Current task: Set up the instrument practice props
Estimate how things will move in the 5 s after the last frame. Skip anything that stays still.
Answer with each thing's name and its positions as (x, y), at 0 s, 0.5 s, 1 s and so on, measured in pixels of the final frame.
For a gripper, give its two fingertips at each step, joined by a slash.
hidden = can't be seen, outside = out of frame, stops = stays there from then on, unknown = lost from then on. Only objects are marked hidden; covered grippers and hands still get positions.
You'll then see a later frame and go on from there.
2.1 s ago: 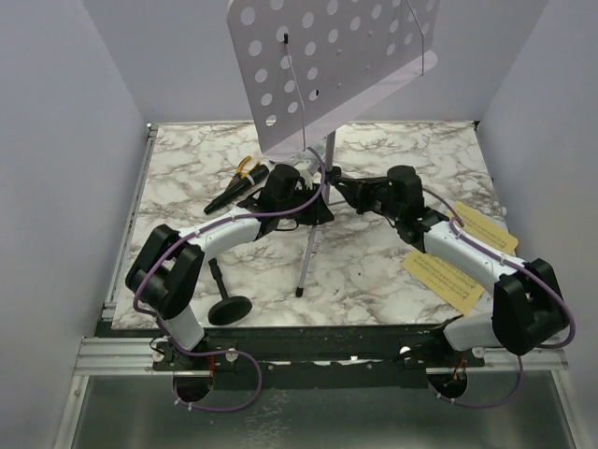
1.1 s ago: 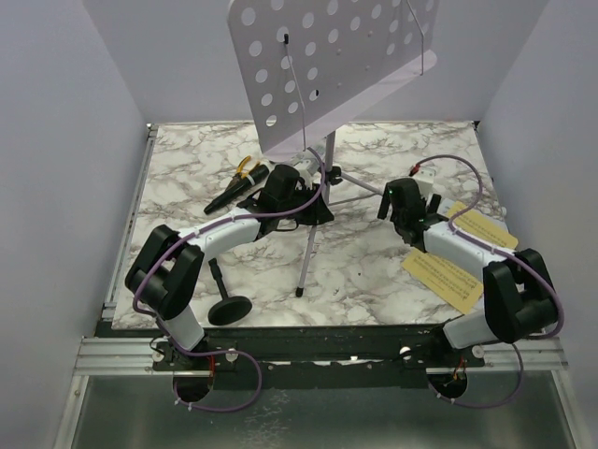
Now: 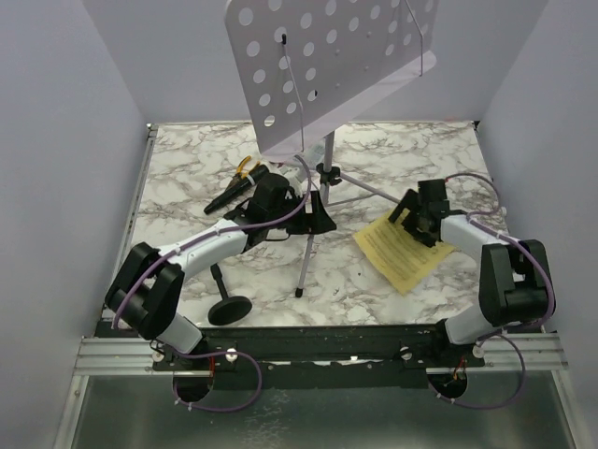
yellow sheet music: (404, 244) (397, 249) (397, 249) (397, 249) (395, 249) (395, 249) (395, 249) (393, 247) (393, 247) (408, 230) (429, 204)
robot's left gripper: (315, 226)/(334, 226) (288, 245)/(310, 244) (289, 244)/(309, 247) (350, 292)/(367, 313) (374, 273)/(385, 280) (369, 280)/(376, 284) (369, 280)/(375, 283) (370, 280)/(375, 283) (370, 280)/(375, 284) (369, 280)/(382, 289) (367, 255)/(386, 273)
robot's right gripper: (392, 221)/(416, 239) (384, 231)/(411, 245) (405, 227)/(428, 246) (396, 239)/(416, 260) (389, 262)/(402, 286) (403, 265)/(416, 289) (418, 259)/(429, 284) (421, 247)/(433, 271) (415, 247)/(425, 269) (425, 252)/(425, 252) (437, 195)/(437, 195)

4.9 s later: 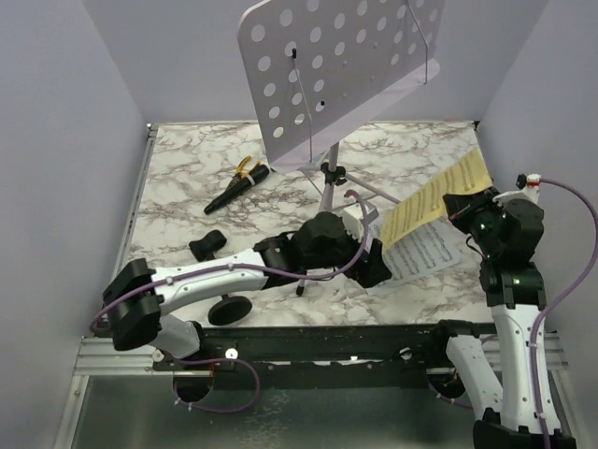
yellow sheet music: (435, 198) (387, 242) (366, 263) (364, 259) (357, 261) (340, 287) (331, 304) (324, 311) (314, 310) (284, 267) (292, 257)
robot's left gripper: (371, 258)/(391, 274) (337, 254)/(342, 286) (323, 254)/(329, 277) (328, 261)/(333, 284) (298, 219)/(315, 246) (322, 237)/(338, 263) (326, 240)/(344, 265) (341, 263)/(350, 275) (340, 273)/(340, 273) (310, 248)/(310, 248) (276, 228)/(276, 228)
robot's right gripper: (446, 196)/(446, 196) (400, 243)/(400, 243) (406, 257)/(406, 257) (402, 251)/(402, 251) (388, 254)/(388, 254) (364, 271)/(364, 271) (350, 288)/(350, 288) (344, 298)/(344, 298) (342, 296)/(339, 290) (336, 267)/(340, 245) (338, 269)/(332, 239)

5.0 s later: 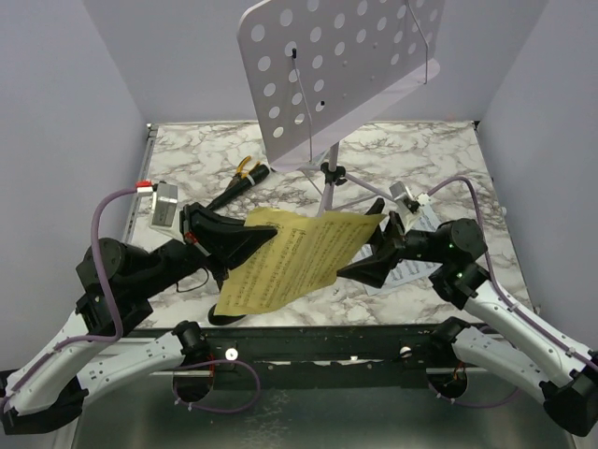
yellow sheet music: (292, 257) (301, 252) (310, 244) (319, 237) (322, 259) (331, 282) (318, 311) (323, 323) (315, 326) (302, 293) (304, 254)
robot's left gripper: (276, 228)/(276, 228) (270, 215)/(270, 215) (266, 216)/(266, 216) (251, 231)/(269, 246) (248, 237)/(273, 253) (278, 234)/(306, 254) (285, 250)/(303, 278) (306, 268)/(319, 291) (314, 302)/(314, 305) (304, 273)/(304, 273) (290, 240)/(290, 240)
robot's right gripper: (338, 269)/(332, 238) (345, 271)/(337, 243) (346, 252)/(346, 252) (361, 241)/(361, 241) (347, 265)/(347, 265) (321, 278)/(321, 278) (318, 304)/(318, 304) (337, 316)/(337, 316) (346, 318)/(346, 318) (334, 308)/(333, 281) (329, 283)/(325, 254)

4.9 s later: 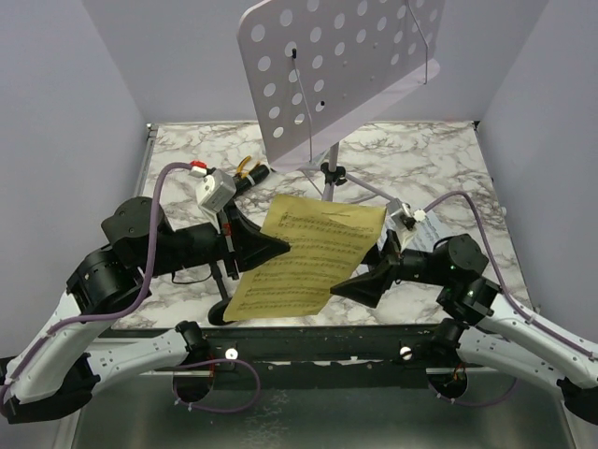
yellow sheet music: (305, 258) (308, 246) (314, 239) (309, 234) (309, 238) (307, 201) (323, 146) (340, 92) (348, 63) (353, 57) (356, 55)
robot's left gripper: (291, 244)/(291, 244) (290, 229)/(290, 229) (291, 224)/(291, 224) (280, 220)/(280, 220) (281, 220)/(283, 223) (292, 190)/(292, 190) (313, 132)/(313, 132) (329, 72)/(329, 72) (320, 29)/(320, 29) (335, 30)/(335, 30) (332, 26)/(332, 26)
robot's right gripper: (331, 285)/(328, 256) (340, 257)/(335, 236) (337, 234)/(335, 221) (332, 232)/(332, 232) (334, 230)/(334, 230) (338, 194)/(356, 180) (389, 162)/(420, 161) (447, 104)/(470, 109) (435, 52)/(452, 44) (420, 49)/(432, 40) (418, 42)/(426, 34)

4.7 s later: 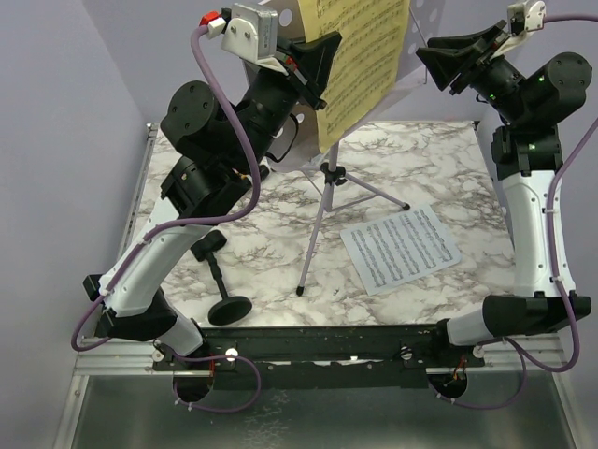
yellow sheet music: (356, 56) (356, 54) (356, 52) (356, 49) (360, 47) (376, 46) (390, 45) (401, 47) (405, 51) (406, 51) (402, 47)
robot's left gripper: (335, 29)/(335, 29) (332, 25)/(332, 25) (334, 25)/(334, 25) (335, 23)/(335, 23) (339, 22)/(339, 22) (356, 16)/(356, 16) (384, 19)/(384, 19) (396, 14)/(396, 14) (403, 20)/(403, 20) (403, 22)/(403, 22) (399, 13)/(401, 15)
robot's right gripper: (418, 49)/(427, 41) (417, 38)/(426, 31) (416, 35)/(420, 31) (417, 33)/(417, 33) (420, 34)/(420, 34) (421, 34)/(421, 34) (420, 35)/(420, 35) (419, 35)/(419, 35) (419, 36)/(419, 36) stops

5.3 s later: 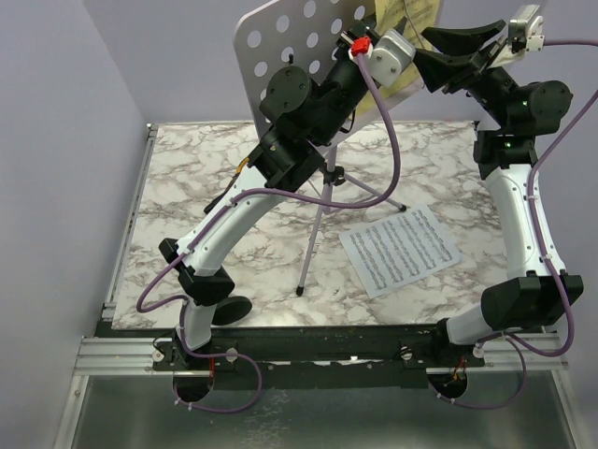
white sheet music: (399, 251) (399, 251) (399, 251) (399, 251) (399, 251) (399, 251) (399, 251) (389, 245) (383, 241) stops
robot's left gripper: (388, 2)/(401, 14) (369, 1)/(393, 18) outside/(404, 24) (327, 21)/(370, 52) (345, 161)/(361, 200) (298, 232)/(310, 269) (315, 250)/(331, 277) (325, 244)/(343, 266) (319, 245)/(340, 258) (317, 244)/(342, 247) (313, 254)/(336, 249)
robot's right gripper: (410, 48)/(424, 30) (408, 54)/(428, 30) (419, 51)/(441, 34) (446, 118)/(475, 117) (406, 217)/(425, 234) (440, 245)/(448, 270) (439, 242)/(447, 264) (419, 241)/(424, 256) (421, 236)/(422, 252) (421, 241)/(420, 253) (423, 233)/(422, 250)

